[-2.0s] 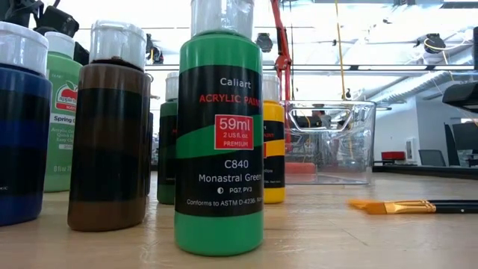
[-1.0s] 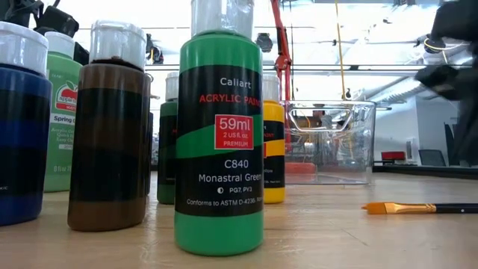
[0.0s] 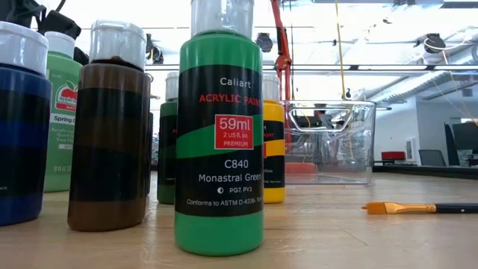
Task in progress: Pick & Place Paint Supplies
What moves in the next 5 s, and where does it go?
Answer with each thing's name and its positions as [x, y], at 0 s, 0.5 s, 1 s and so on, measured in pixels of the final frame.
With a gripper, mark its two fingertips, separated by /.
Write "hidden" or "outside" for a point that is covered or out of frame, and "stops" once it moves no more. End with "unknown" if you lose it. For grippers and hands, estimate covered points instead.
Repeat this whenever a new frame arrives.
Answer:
robot's left gripper: [134, 80]/[133, 80] [133, 88]/[132, 88] [132, 91]/[132, 90] [132, 93]/[131, 93] [132, 93]/[131, 93] [132, 92]/[132, 92] [132, 92]/[132, 92] [133, 87]/[133, 87] stops
robot's right gripper: outside [260, 4]/[260, 4] [254, 29]/[254, 29] [252, 31]/[252, 31] [248, 57]/[248, 57] [243, 75]/[243, 75] [240, 68]/[235, 62] outside outside outside outside

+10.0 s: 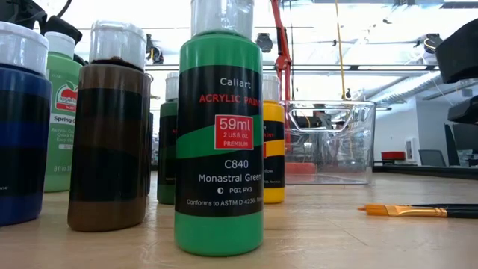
thin round paintbrush: [430, 207] [412, 198] hidden hidden hidden hidden hidden hidden hidden hidden hidden
robot's right gripper: outside outside [415, 131]/[415, 131] [294, 29]/[294, 29] [243, 11]/[243, 11] [243, 47]/[243, 47] [239, 65]/[239, 65] [237, 82]/[237, 82] [238, 82]/[232, 75] outside outside

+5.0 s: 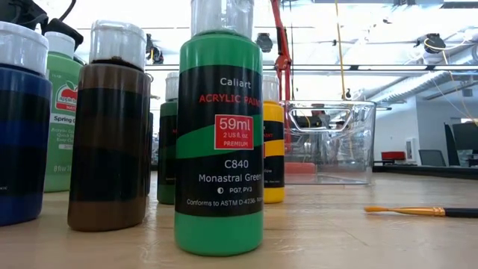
wide flat paintbrush: [427, 211] [427, 211] [427, 211] [427, 211] [427, 211] [427, 211] [427, 211] hidden hidden hidden [412, 143]
robot's left gripper: [132, 92]/[132, 92] [132, 92]/[131, 92] [131, 94]/[130, 94] [132, 90]/[131, 90] [135, 79]/[134, 79] stops
robot's right gripper: outside [370, 6]/[369, 7] [360, 68]/[359, 69] [357, 88]/[356, 88] [354, 29]/[350, 30] outside outside outside outside outside outside

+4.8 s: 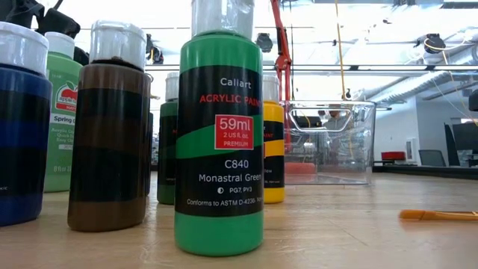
wide flat paintbrush: [444, 216] [381, 69] hidden hidden hidden hidden hidden hidden hidden hidden hidden
robot's left gripper: [135, 77]/[134, 77] [135, 78]/[134, 78] [135, 77]/[134, 77] [134, 83]/[134, 83] [134, 89]/[133, 89] [134, 89]/[133, 89] [134, 89]/[133, 89] [134, 88]/[133, 88] [134, 88]/[134, 88] [135, 85]/[134, 85] [135, 83]/[134, 83]
robot's right gripper: outside [475, 103]/[475, 103] outside outside [244, 49]/[244, 49] [236, 43]/[236, 43] [235, 56]/[235, 56] [230, 73]/[230, 73] [223, 81]/[223, 81] [229, 88]/[227, 86] [218, 61]/[214, 53]

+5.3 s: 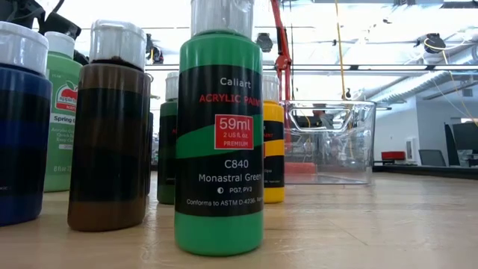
robot's left gripper: [135, 83]/[134, 83] [135, 80]/[135, 80] [135, 81]/[135, 81] [135, 80]/[135, 80] [136, 72]/[135, 72] [135, 77]/[134, 77] [127, 77]/[125, 76] [117, 27]/[114, 25] [108, 42]/[61, 20] [109, 68]/[47, 51] [105, 68]/[62, 56]
robot's right gripper: outside outside [354, 11]/[354, 11] [357, 32]/[357, 32] [355, 58]/[354, 59] [353, 63]/[353, 63] [351, 56]/[351, 56] [352, 62]/[352, 62] [352, 66]/[352, 67] stops

